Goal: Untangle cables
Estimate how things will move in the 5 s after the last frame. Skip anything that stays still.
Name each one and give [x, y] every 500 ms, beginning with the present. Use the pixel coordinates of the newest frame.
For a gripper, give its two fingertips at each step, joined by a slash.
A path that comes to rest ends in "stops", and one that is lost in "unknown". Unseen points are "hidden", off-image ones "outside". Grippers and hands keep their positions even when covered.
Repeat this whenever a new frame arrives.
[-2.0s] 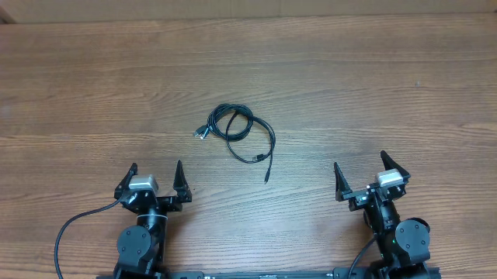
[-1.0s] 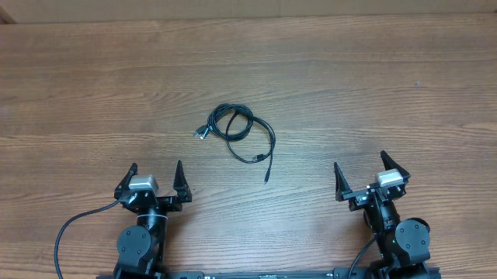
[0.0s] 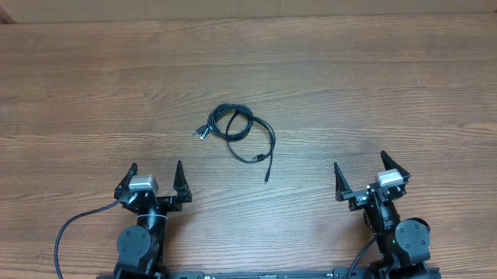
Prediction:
robot's left gripper: [137, 165]/[178, 161] [134, 161]/[176, 158] [136, 153]/[181, 157] [99, 149]/[158, 160] [141, 114]/[194, 135] [170, 138]/[213, 150] [180, 145]/[219, 150] [184, 157]/[222, 158] [184, 158]/[222, 157] [185, 155]/[223, 153] [198, 153]/[236, 153]
robot's right gripper: [339, 164]/[380, 153] [341, 161]/[384, 150] [328, 171]/[364, 153] [366, 184]/[415, 161] [362, 167]/[411, 144] [338, 193]/[378, 183] [330, 184]/[370, 177] [326, 179]/[365, 174] [326, 178]/[365, 173] [324, 178]/[363, 174] [321, 177]/[359, 176]

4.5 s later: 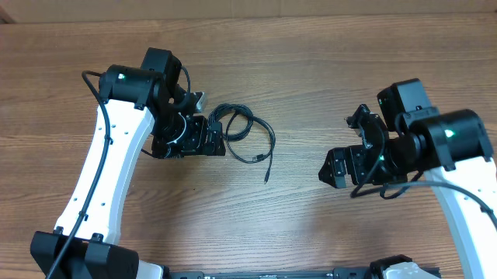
robot's left gripper: [185, 155]/[223, 152] [199, 152]/[238, 153] [211, 151]/[250, 153] [215, 150]/[253, 151] [227, 148]/[265, 153] [236, 149]/[274, 156] [240, 150]/[276, 156] [261, 131]/[261, 131] [242, 127]/[242, 127] [227, 135]/[232, 135] [225, 134]/[237, 135]
robot's right gripper: [324, 178]/[363, 174] [320, 177]/[359, 176] [320, 176]/[359, 176] [321, 175]/[360, 174] [321, 174]/[360, 173] [321, 173]/[360, 172] [321, 170]/[361, 168] [323, 166]/[362, 165] [308, 126]/[344, 138] [296, 113]/[330, 127] [274, 127]/[306, 140]

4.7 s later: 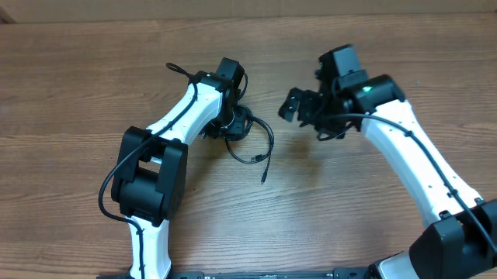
robot's left gripper: [227, 134]/[233, 135] [225, 134]/[237, 135] [222, 134]/[239, 135] [221, 134]/[241, 135] [221, 134]/[241, 135] [221, 134]/[241, 135] [230, 136]/[230, 136] [229, 139]/[229, 139] [220, 115]/[232, 116] [199, 114]/[217, 114] [209, 122]/[214, 122]
robot's right gripper: [282, 115]/[316, 127] [274, 132]/[306, 145] stops

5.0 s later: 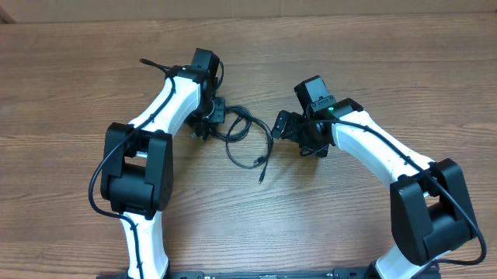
tangled black cables: [238, 136] [248, 148] [256, 158] [260, 158] [265, 159] [267, 160] [267, 160] [268, 160] [268, 162] stops
robot's left gripper: [209, 122]/[214, 122] [225, 131]/[225, 131] [236, 135]/[236, 135] [242, 134]/[242, 134] [251, 134]/[251, 134] [255, 135]/[255, 135] [251, 135]/[255, 136] [244, 140]/[253, 143] [249, 147]/[255, 149] [253, 147]/[253, 147] [258, 142]/[258, 142]
robot's right gripper: [275, 134]/[306, 146] [275, 134]/[306, 146] [275, 134]/[306, 146] [271, 135]/[301, 149] [279, 140]/[280, 141] [268, 139]/[277, 146] [274, 141]/[280, 145] [272, 142]/[279, 146] [272, 142]/[279, 146] [272, 143]/[282, 149] [268, 144]/[276, 150]

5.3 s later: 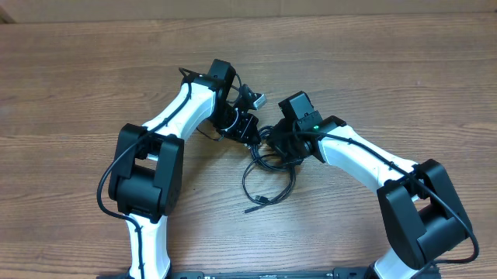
tangled black cables: [269, 161] [272, 158] [273, 158] [274, 156] [276, 153] stops
robot's right gripper: [270, 143]/[277, 150] [266, 140]/[274, 147] [271, 138]/[279, 146] [272, 132]/[279, 141] [268, 131]/[276, 140] [267, 126]/[275, 136] [272, 133]/[276, 138] [270, 128]/[278, 139] [269, 132]/[269, 132] [264, 133]/[264, 133] [271, 128]/[271, 128]

